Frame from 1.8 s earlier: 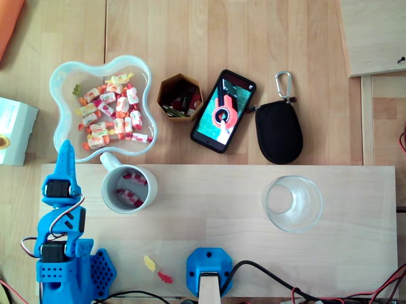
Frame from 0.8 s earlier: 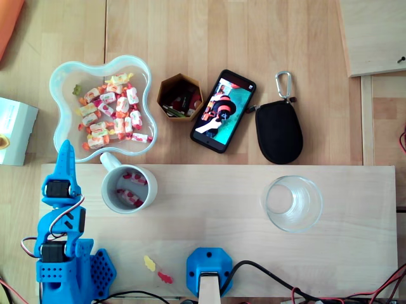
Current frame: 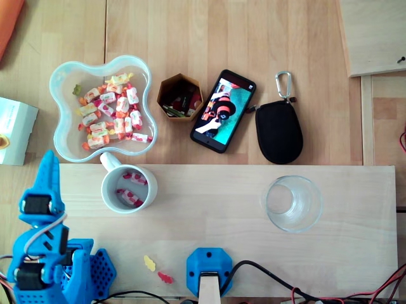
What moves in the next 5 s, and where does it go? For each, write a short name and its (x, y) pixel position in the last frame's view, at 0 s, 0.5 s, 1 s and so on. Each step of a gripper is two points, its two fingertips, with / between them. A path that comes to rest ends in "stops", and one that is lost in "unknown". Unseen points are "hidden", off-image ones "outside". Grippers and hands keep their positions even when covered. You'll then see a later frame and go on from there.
gripper: (55, 154)/(52, 150) (52, 133)/(50, 125) (100, 132)/(101, 122) (100, 136)/(104, 126) (81, 120)/(84, 109) (98, 123)/(103, 113) (100, 121)/(105, 111) (103, 117)/(109, 108) (92, 122)/(98, 113) (93, 120)/(98, 112) (102, 113)/(108, 105)

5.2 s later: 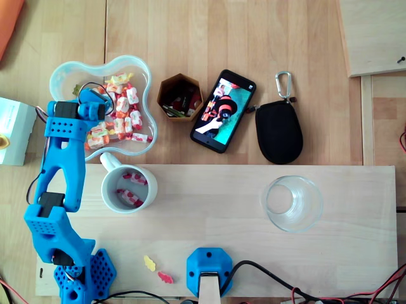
pink and white wrapped candy: (106, 110) (106, 110) hidden hidden hidden hidden hidden hidden hidden (100, 96) (80, 90)
gripper: (101, 113)/(107, 104) (103, 116)/(109, 108) (104, 117)/(110, 109) (104, 117)/(113, 105) (104, 116)/(114, 102) (104, 110)/(114, 96) (106, 115)/(116, 101) (106, 115)/(115, 103) (106, 113)/(109, 109) (102, 102)/(105, 97) (84, 85)/(87, 80)

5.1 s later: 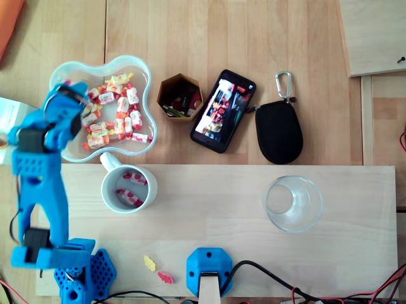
pink and white wrapped candy: (75, 88) (47, 137) (69, 172) (113, 207) (128, 197) (125, 195) (122, 193) (119, 191) (122, 189) (125, 188) (131, 188)
gripper: (80, 92)/(83, 87) (53, 136)/(56, 131) (77, 173)/(78, 167) (117, 209)/(121, 206) (131, 199)/(135, 196) (132, 199)/(135, 196) (125, 194)/(128, 190) (122, 192)/(126, 189) (125, 194)/(128, 190) (126, 193)/(130, 189) (127, 191)/(133, 186)

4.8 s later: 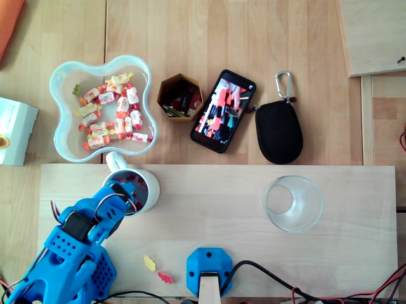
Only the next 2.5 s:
pink and white wrapped candy: (128, 187) (137, 189) (142, 189) stops
gripper: (127, 191)/(131, 188) (127, 190)/(142, 178) (131, 180)/(147, 166) (129, 176)/(144, 161) (63, 193)/(64, 181) (36, 168)/(22, 164)

